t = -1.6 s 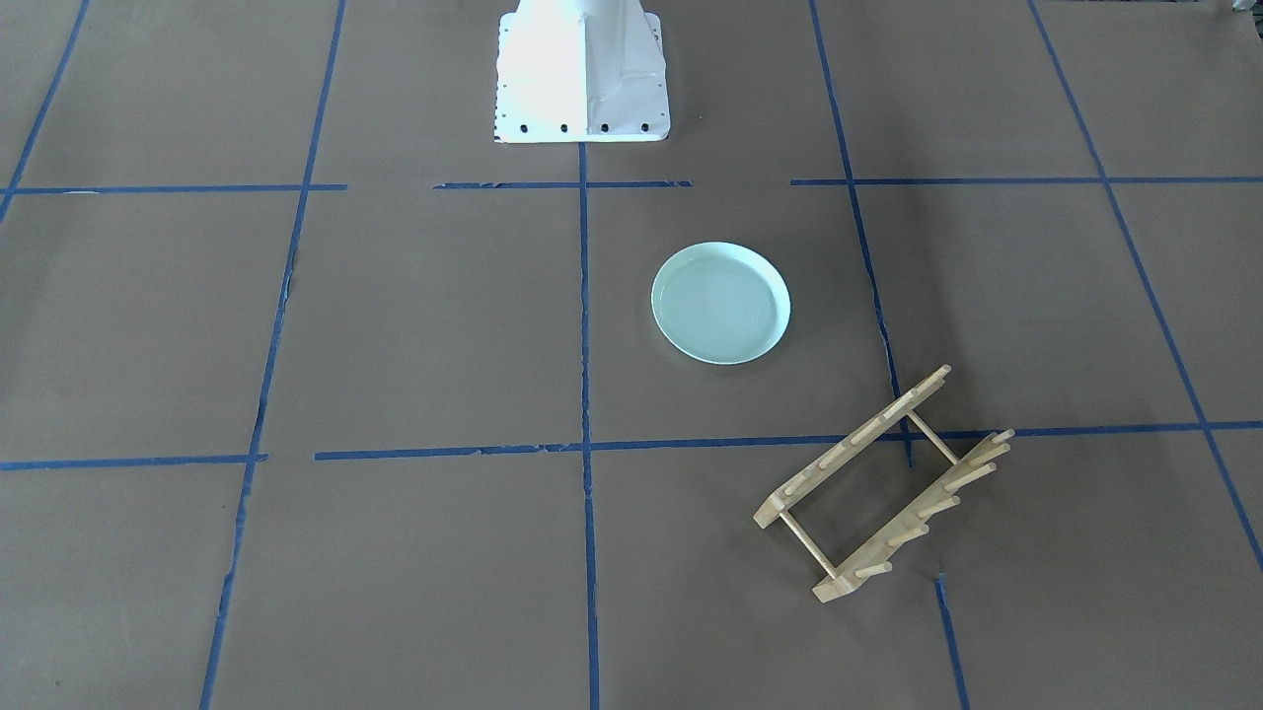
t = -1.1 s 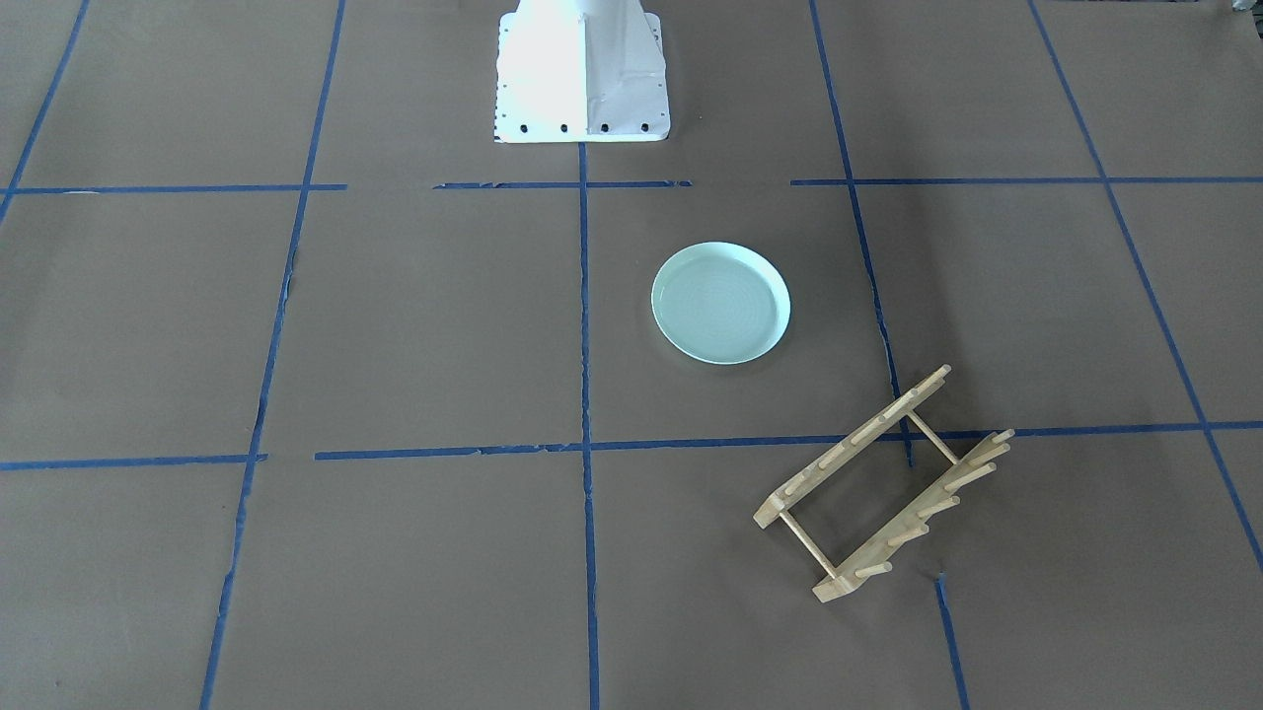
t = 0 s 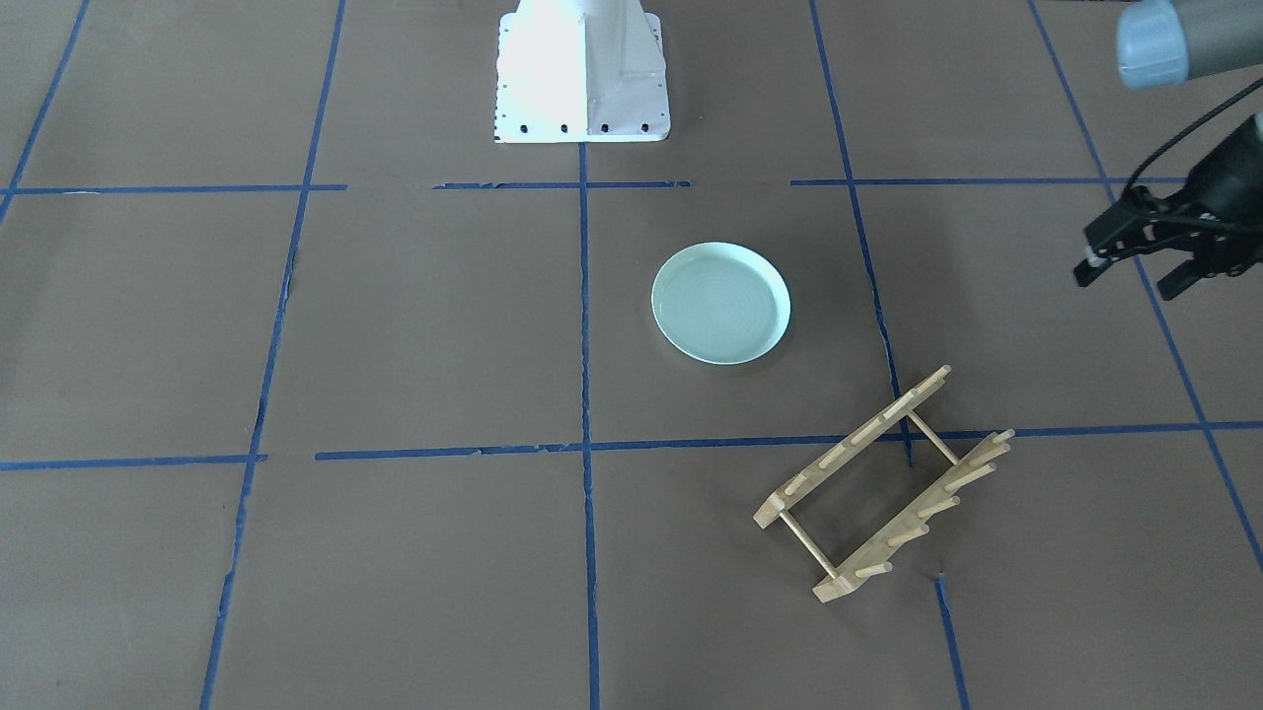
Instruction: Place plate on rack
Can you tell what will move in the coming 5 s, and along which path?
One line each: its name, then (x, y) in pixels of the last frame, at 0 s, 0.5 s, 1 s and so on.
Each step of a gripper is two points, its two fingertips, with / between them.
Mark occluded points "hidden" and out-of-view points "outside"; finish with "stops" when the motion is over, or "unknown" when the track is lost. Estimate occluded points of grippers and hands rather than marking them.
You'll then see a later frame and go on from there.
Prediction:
light blue plate: (720, 302) (720, 302) (720, 302) (720, 302) (720, 302) (719, 302) (701, 308) (683, 321) (749, 351) (818, 389) (885, 445)
robot's left gripper: (1158, 293)/(1080, 280) (883, 290)/(808, 289) (732, 301)/(662, 319) (693, 309)/(637, 328) (674, 310)/(646, 319) (664, 312)/(653, 316) (644, 316)/(643, 316) (610, 303)/(609, 303) (682, 308)/(681, 308) (828, 347)/(827, 346) (908, 407)/(909, 407)

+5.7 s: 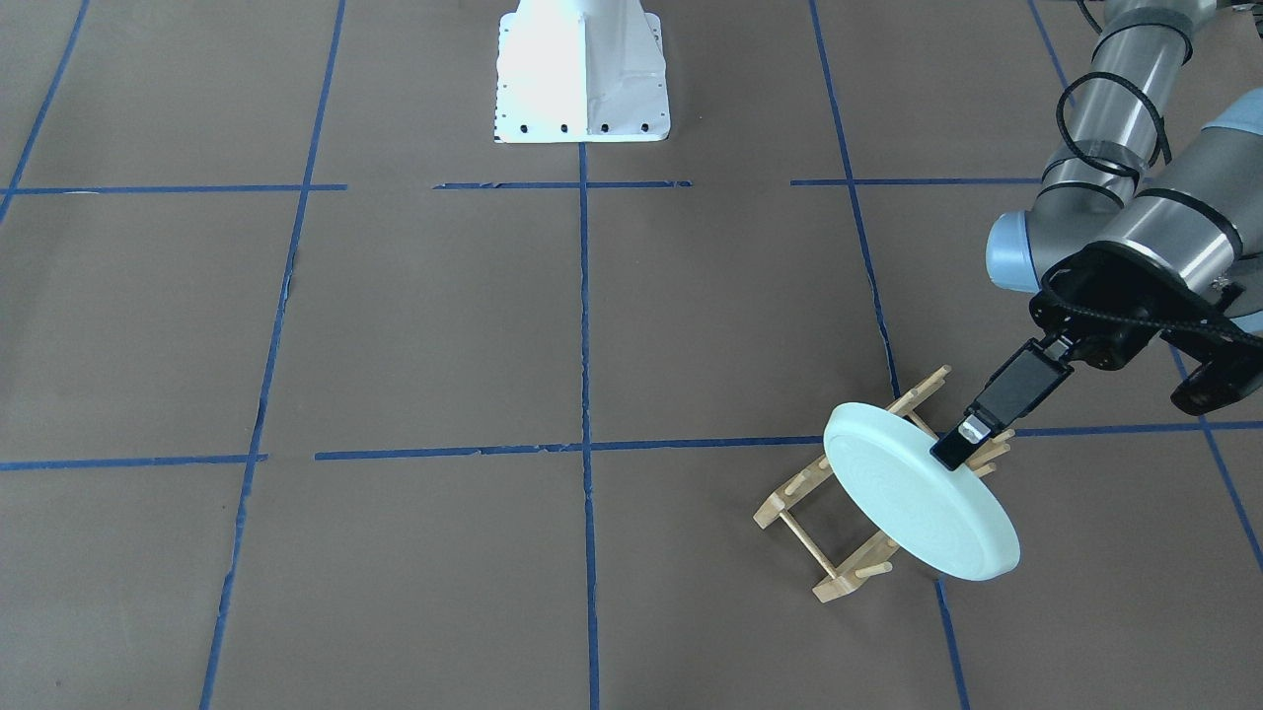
light blue plate: (920, 491) (889, 495) (879, 499) (871, 503) stops
robot's left gripper: (939, 462)/(939, 461) (903, 470)/(903, 470) (888, 476)/(888, 475) (895, 481)/(892, 480) (910, 448)/(890, 446) (1056, 406)/(1003, 404) outside/(1208, 353) outside outside stops

